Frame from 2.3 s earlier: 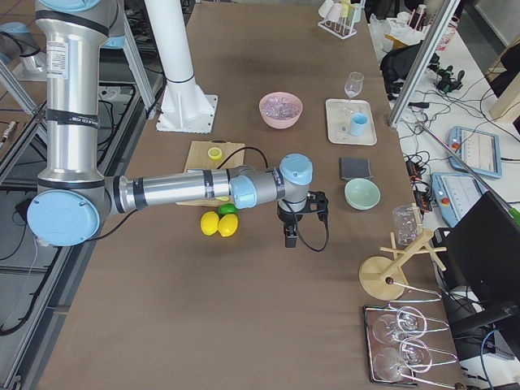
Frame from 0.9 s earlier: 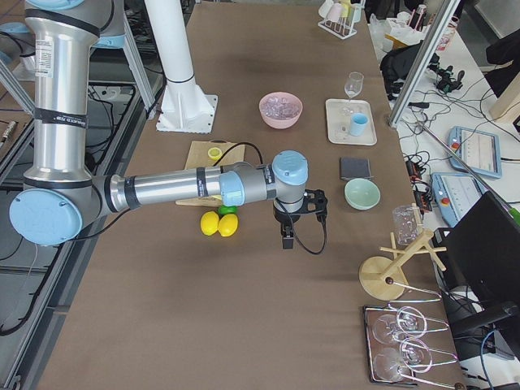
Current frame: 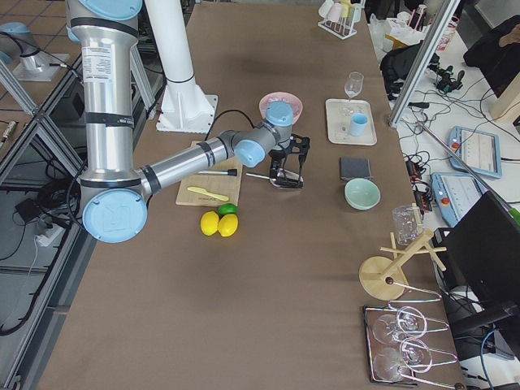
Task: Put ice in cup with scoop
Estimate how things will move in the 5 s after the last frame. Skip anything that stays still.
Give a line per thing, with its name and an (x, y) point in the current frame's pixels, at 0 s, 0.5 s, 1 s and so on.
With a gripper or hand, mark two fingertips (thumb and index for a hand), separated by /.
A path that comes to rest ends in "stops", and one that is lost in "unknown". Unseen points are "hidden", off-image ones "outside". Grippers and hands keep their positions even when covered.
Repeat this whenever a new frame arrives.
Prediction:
metal scoop: (281, 179) (281, 179) (281, 179) (281, 179) (281, 179) (281, 177) (281, 160) (280, 146) (277, 136) (273, 117) (276, 109)
human hand: (503, 38)/(500, 45) (503, 40)/(500, 47) (503, 41)/(500, 48) (503, 42)/(500, 49) (503, 43)/(500, 50) (503, 44)/(501, 51) (505, 46)/(503, 52) (507, 48)/(504, 54) stops
robot's left gripper: outside/(291, 0) outside/(292, 2) (294, 8)/(291, 14) (295, 23)/(291, 29) (295, 45)/(291, 51) (285, 62)/(283, 66) (285, 70)/(285, 73) (287, 80)/(287, 82) (285, 86)/(287, 89) (281, 90)/(283, 93) (277, 95)/(279, 96)
robot's right gripper: (280, 157)/(275, 177) (264, 156)/(260, 175) (260, 164)/(256, 182) (259, 168)/(256, 185) (259, 172)/(257, 185) (258, 177)/(257, 181) (255, 165)/(255, 169) (258, 155)/(260, 158) (260, 151)/(264, 153) (263, 142)/(268, 142) (271, 131)/(276, 131)

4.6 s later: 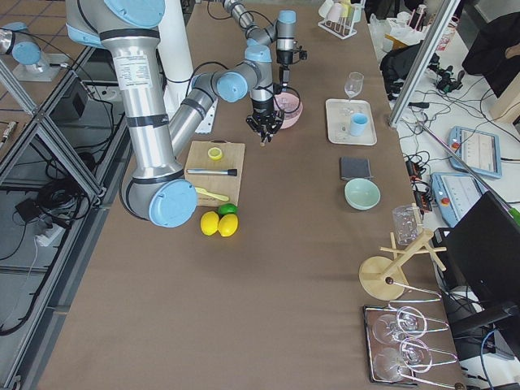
metal scoop: (273, 115) (277, 109) (281, 102) (281, 101) (281, 104) stops
robot's right gripper: (264, 140)/(269, 141) (272, 131)/(277, 131) (280, 125)/(285, 125) (280, 124)/(285, 124) (279, 121)/(284, 122) stops

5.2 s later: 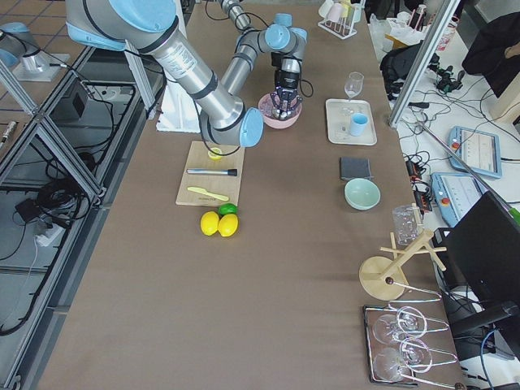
metal scoop: (280, 107) (281, 106) (280, 106) (278, 106) (277, 106) (277, 106) (276, 105) (276, 102) (275, 100) stops
robot's right gripper: (279, 120)/(284, 121) (281, 122)/(286, 123) (280, 122)/(285, 122) (278, 123)/(282, 124) (276, 121)/(281, 122) (277, 120)/(281, 121) (274, 124)/(279, 124) (272, 123)/(276, 124) (270, 120)/(274, 121) stops

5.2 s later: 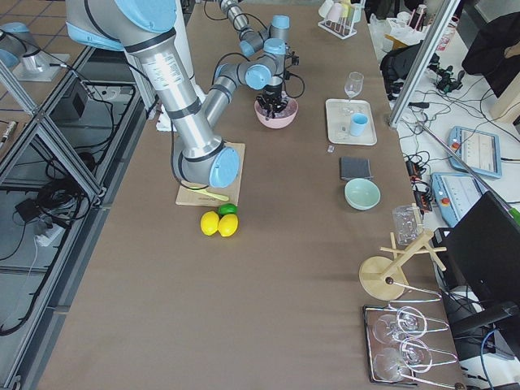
metal scoop: (276, 97) (279, 95) (282, 94) (285, 96) (289, 99) (296, 108) (304, 117) (317, 116) (330, 116) (338, 115) (339, 114)
robot's right gripper: (268, 117)/(272, 118) (268, 113)/(272, 115) (271, 112)/(275, 114) (279, 106)/(283, 107) (280, 114)/(284, 116) (277, 122)/(280, 125) (285, 123)/(288, 126) (302, 117)/(304, 120) (313, 115)/(316, 118) (321, 116)/(324, 119) (325, 114)/(327, 117)

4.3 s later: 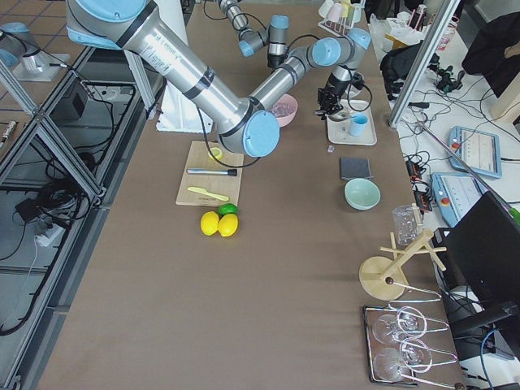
metal scoop: (337, 115) (338, 115) (339, 114) (340, 113) (338, 114) (336, 114) (324, 127) (306, 146) (287, 166) (287, 176) (287, 180)
robot's right gripper: (319, 117)/(322, 120) (324, 114)/(326, 117) (326, 113)/(328, 117) (325, 112)/(328, 115) (325, 110)/(328, 113) (325, 107)/(327, 110) (299, 126)/(300, 130) (279, 145)/(280, 149) (264, 164)/(264, 168) (263, 178)/(263, 182) (264, 178)/(264, 186)

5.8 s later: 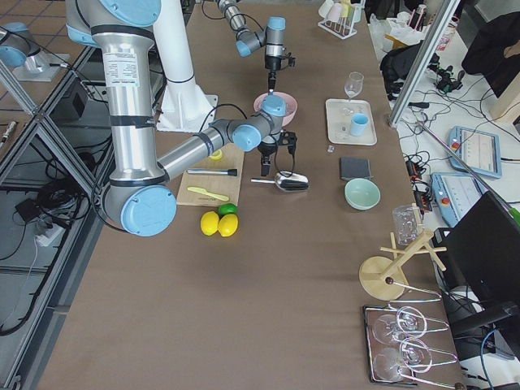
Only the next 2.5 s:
human hand: (508, 50)/(505, 57) (507, 49)/(505, 55) (505, 45)/(503, 51) (503, 41)/(500, 47) (503, 37)/(500, 44) (503, 34)/(500, 40)
robot's left gripper: (269, 98)/(269, 99) (268, 87)/(269, 90) (271, 66)/(273, 71) (280, 37)/(280, 42) (279, 13)/(278, 19) (279, 0)/(277, 6)
robot's right gripper: (263, 158)/(263, 175) (279, 162)/(282, 181) (294, 199)/(300, 223) (286, 243)/(291, 272) (283, 247)/(287, 277) (282, 248)/(286, 277)

